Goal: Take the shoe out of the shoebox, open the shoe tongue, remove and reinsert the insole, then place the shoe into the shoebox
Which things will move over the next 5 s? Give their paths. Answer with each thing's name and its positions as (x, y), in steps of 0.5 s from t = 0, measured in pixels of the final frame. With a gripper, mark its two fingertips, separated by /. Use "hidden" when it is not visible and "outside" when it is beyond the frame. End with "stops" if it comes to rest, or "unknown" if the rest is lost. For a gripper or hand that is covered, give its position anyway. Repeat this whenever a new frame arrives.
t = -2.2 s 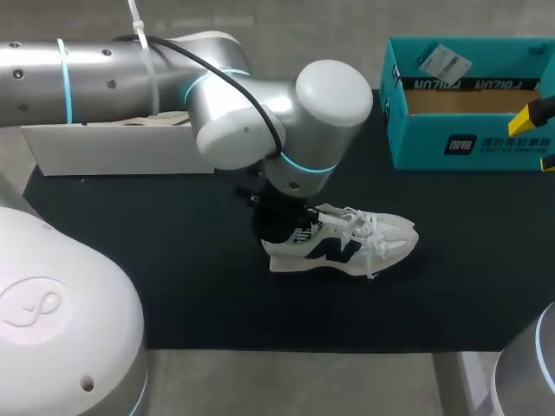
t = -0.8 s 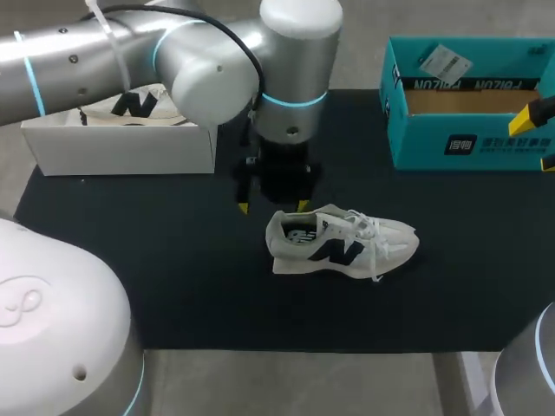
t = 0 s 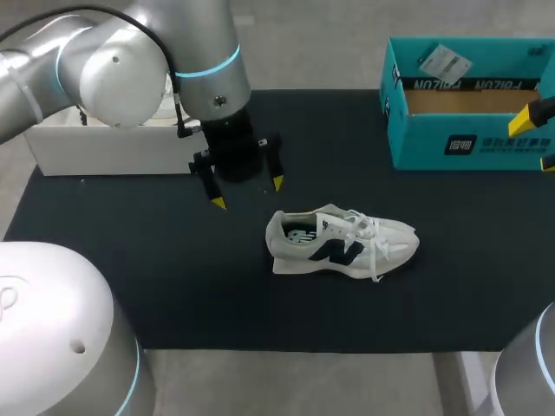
robot's left gripper: (273, 188)/(228, 205) (253, 189)/(215, 216) (248, 180)/(222, 213) (238, 187)/(225, 219) (248, 207)/(248, 241) (248, 219)/(252, 253) (265, 226)/(268, 259) (277, 229)/(282, 262) (282, 230)/(286, 260) (284, 231)/(287, 255) (285, 230)/(287, 254)

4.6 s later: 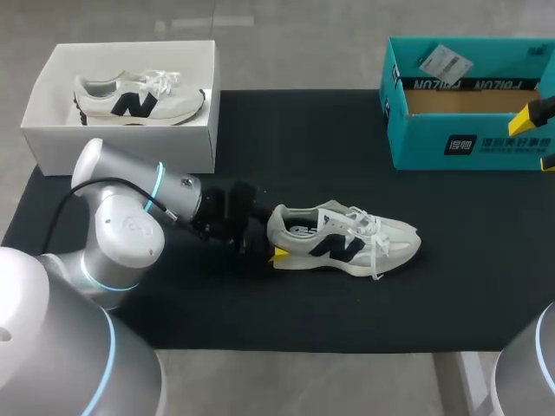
robot's right gripper: (509, 134)/(538, 165) (509, 134)/(538, 165) (509, 134)/(538, 165) (450, 145)/(491, 172) (388, 146)/(437, 163) (352, 161)/(403, 172) (348, 160)/(400, 168) (331, 182)/(381, 186) (310, 205)/(358, 208) (306, 220)/(352, 221) (311, 222)/(356, 222)

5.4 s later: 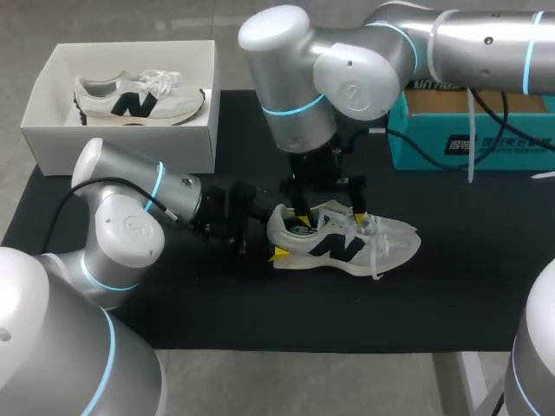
robot's right gripper: (313, 226)/(356, 224) (322, 228)/(363, 225) (339, 222)/(363, 221) (358, 226)/(360, 226) (378, 226)/(380, 226) (393, 236)/(395, 236) (380, 235)/(408, 244) (354, 213)/(400, 224) (335, 213)/(381, 210) (311, 233)/(347, 214) (320, 244)/(336, 216)

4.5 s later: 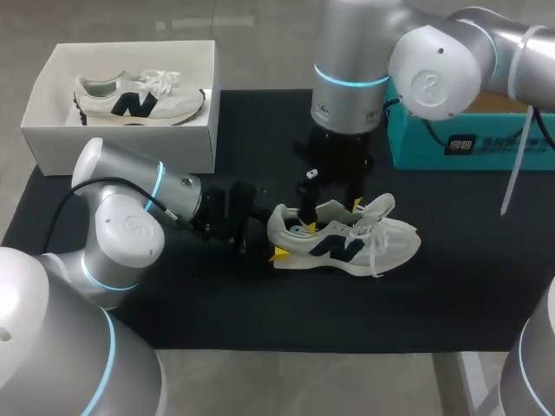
robot's right gripper: (311, 233)/(347, 214) (320, 244)/(336, 216) (323, 237)/(321, 211) (331, 216)/(331, 213) (327, 212)/(327, 212) (319, 215)/(319, 215) (321, 234)/(321, 234) (325, 235)/(325, 235) (327, 228)/(327, 227) (326, 234)/(326, 223) (324, 238)/(325, 224)

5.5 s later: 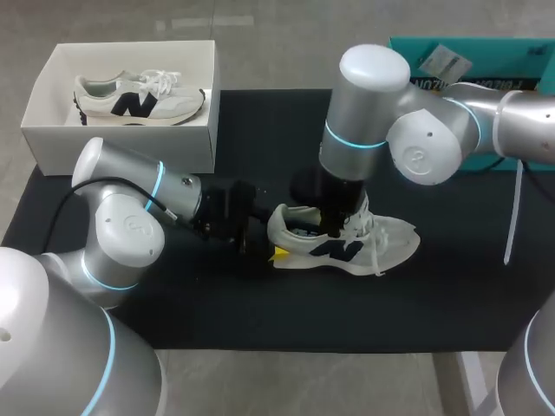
white sneaker with black logo: (343, 237) (343, 238) (344, 238) (344, 238) (343, 238) (343, 234) (343, 230) (343, 226) (344, 237) stops
black insole with white logo: (343, 241) (343, 242) (343, 241) (345, 235) (343, 226) (336, 214) (329, 202) (322, 191) (310, 180) (307, 151) (314, 130)
robot's right gripper: (325, 248)/(325, 232) (324, 244)/(324, 239) (328, 238)/(328, 238) (338, 226)/(338, 225) (331, 210)/(331, 209) (313, 176)/(313, 176) (314, 167)/(314, 167) (310, 167)/(310, 166) (301, 159)/(300, 159) (298, 120)/(298, 120) (313, 114)/(312, 113)

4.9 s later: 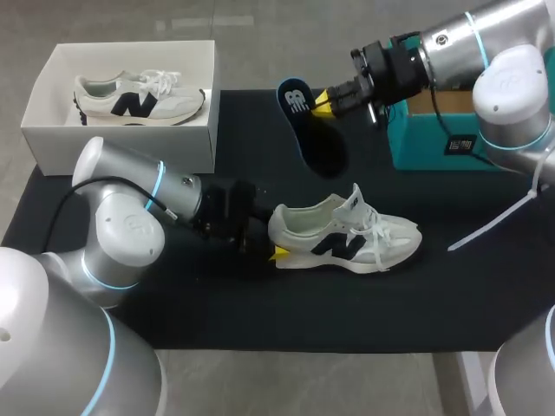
black insole with white logo: (314, 130) (311, 124) (303, 101) (296, 93) (306, 98) (311, 102) (309, 118) (314, 140) (324, 170) (330, 192) (335, 192)
robot's right gripper: (313, 113)/(312, 112) (313, 113)/(312, 113) (309, 93)/(309, 93) (304, 72)/(304, 72) (315, 81)/(315, 81) (324, 84)/(324, 83) (317, 95)/(317, 95) (322, 113)/(322, 113) (331, 143)/(331, 142) (339, 168)/(340, 168) (343, 169)/(343, 168)

